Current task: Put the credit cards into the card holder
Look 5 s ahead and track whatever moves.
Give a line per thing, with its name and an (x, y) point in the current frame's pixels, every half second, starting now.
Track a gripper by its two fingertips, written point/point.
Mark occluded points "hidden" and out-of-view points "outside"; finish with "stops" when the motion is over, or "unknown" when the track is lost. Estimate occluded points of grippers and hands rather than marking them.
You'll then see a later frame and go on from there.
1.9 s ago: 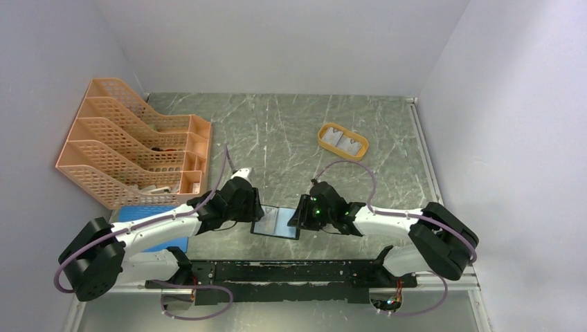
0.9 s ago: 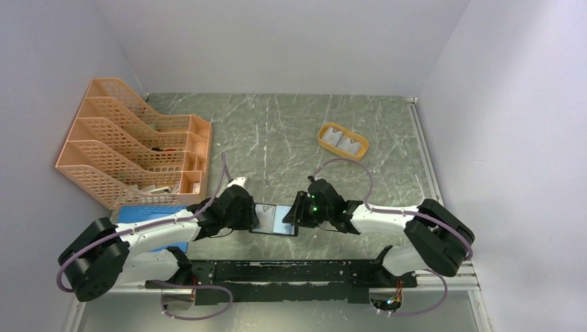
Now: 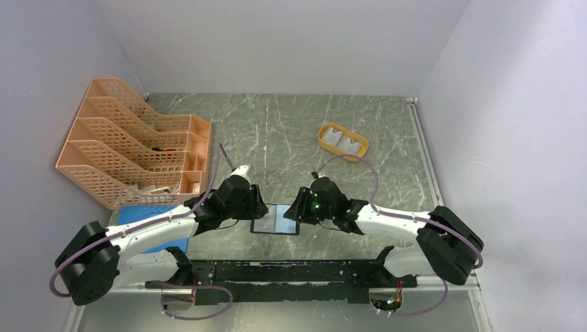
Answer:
robot's left gripper: (259, 210)/(268, 210) (258, 215)/(267, 215) (256, 218)/(265, 218) (257, 218)/(266, 218) (257, 218)/(265, 218) (254, 219)/(263, 219) (246, 209)/(256, 208) (247, 207)/(256, 207) (245, 206)/(254, 206) (240, 211)/(250, 211) (240, 198)/(251, 198)
robot's right gripper: (285, 215)/(293, 217) (284, 218)/(292, 220) (284, 219)/(293, 221) (279, 219)/(286, 221) (273, 217)/(280, 219) (270, 217)/(277, 219) (273, 218)/(280, 220) (284, 215)/(292, 217) (274, 217)/(281, 217) (286, 219)/(294, 220) (318, 142)/(332, 149)

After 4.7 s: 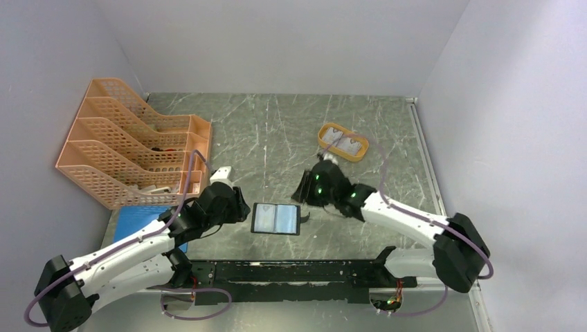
yellow oval tray: (343, 141) (343, 141) (342, 142) (342, 142) (342, 142) (342, 142) (342, 142) (342, 142) (340, 146) (334, 154) (328, 167)
silver credit card: (333, 137) (333, 137) (333, 137) (333, 137) (333, 137) (333, 137) (333, 137) (333, 137) (332, 139) (329, 146) (325, 158)
silver credit card: (349, 146) hidden hidden (349, 147) (349, 147) hidden hidden hidden hidden hidden (330, 176)
robot's right gripper: (293, 196)/(302, 198) (338, 137)/(350, 147) (333, 134)/(344, 143) (333, 133)/(343, 141) (334, 137)/(341, 143) (339, 138)/(340, 140) (339, 140)/(341, 142) (334, 139)/(339, 144) (331, 140)/(334, 144) (327, 159)/(331, 163) (320, 176)/(325, 178)

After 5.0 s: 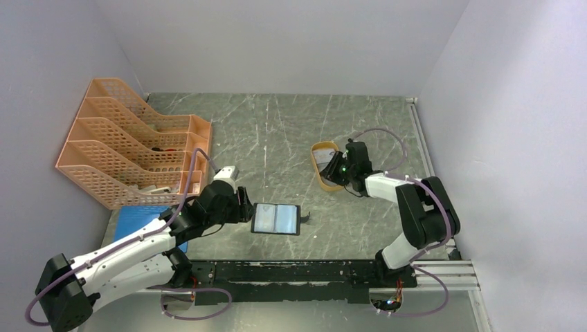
yellow oval tray: (327, 166) (330, 174) (329, 175) (329, 175) (326, 174) (320, 171) (312, 172) stops
silver credit card: (325, 158) (326, 165) (327, 166) (327, 166) (321, 165) (313, 164) (303, 166) (300, 171) stops
silver credit card: (330, 175) (332, 182) (332, 183) (332, 183) (329, 181) (325, 178) (320, 178) stops
robot's left gripper: (242, 209)/(255, 210) (247, 199)/(261, 201) (283, 156)/(300, 162) (260, 164)/(278, 169) (249, 175)/(266, 179) (246, 179)/(264, 183) (248, 180)/(265, 184) (250, 183)/(266, 188) (255, 181)/(271, 186) (279, 161)/(293, 164) (286, 162)/(292, 164)
robot's right gripper: (320, 174)/(325, 177) (323, 181)/(332, 184) (338, 174)/(347, 181) (342, 188)/(351, 196) (343, 190)/(347, 192) (341, 184)/(344, 186) (337, 178)/(339, 178) (336, 177)/(339, 176) (328, 156)/(341, 157) (315, 163)/(324, 166) (312, 164)/(319, 167)

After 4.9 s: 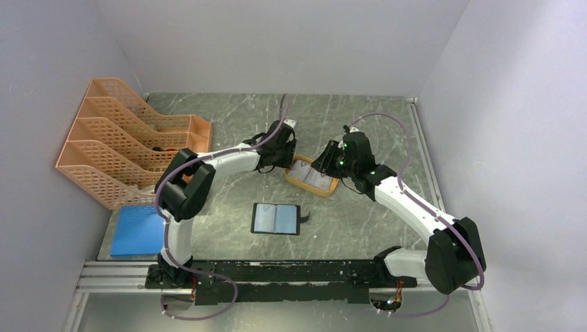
yellow oval tray: (310, 175) (307, 177) (308, 182) stops
silver credit card: (300, 171) (296, 174) (297, 180) stops
silver credit card: (317, 180) (314, 181) (315, 187) stops
robot's left gripper: (285, 162)/(293, 164) (283, 172)/(284, 172) (283, 182)/(285, 182) (279, 179)/(290, 180) (276, 184)/(283, 185) stops
robot's right gripper: (312, 164)/(319, 167) (308, 165)/(314, 168) (301, 175)/(309, 179) (299, 179)/(308, 184) (299, 182)/(304, 184) (298, 183)/(302, 185) (294, 181)/(297, 183) (296, 182)/(306, 187) (296, 181)/(302, 183) (300, 181)/(303, 182) (305, 182)/(307, 183)

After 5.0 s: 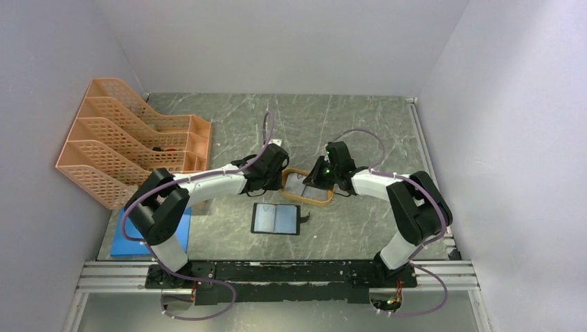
silver credit card: (295, 183) (296, 184) (296, 184) (297, 185) (297, 185) (308, 174) (319, 173) (302, 199) (283, 221) (279, 226) (278, 226)
robot's left gripper: (279, 184)/(279, 184) (279, 185)/(279, 185) (279, 184)/(279, 184) (279, 184)/(279, 184) (279, 184)/(279, 184) (279, 183)/(279, 183) (287, 175)/(287, 175) (268, 164)/(282, 163) (237, 204)/(246, 204) (238, 214)/(244, 213) (240, 218)/(246, 217)
robot's right gripper: (305, 182)/(307, 183) (301, 184)/(306, 187) (307, 185)/(309, 187) (307, 184)/(308, 184) (305, 184)/(305, 184) (317, 171)/(317, 172) (329, 160)/(329, 160) (301, 199)/(301, 199) (285, 220)/(285, 220) stops

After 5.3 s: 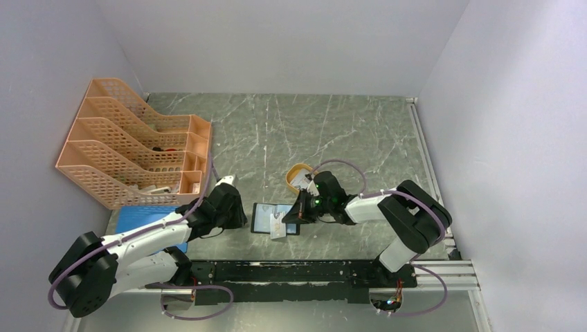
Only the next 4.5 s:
silver credit card: (278, 226) (277, 222) (276, 218) (277, 218) (275, 218) (273, 219) (272, 219) (269, 219) stops
robot's right gripper: (283, 220)/(283, 220) (282, 215)/(283, 215) (282, 214)/(283, 214) (283, 212)/(283, 212) (281, 213)/(281, 213) (276, 214)/(276, 214) (276, 214)/(280, 216) (271, 217)/(276, 219) (267, 218)/(272, 220) (270, 213)/(276, 214)

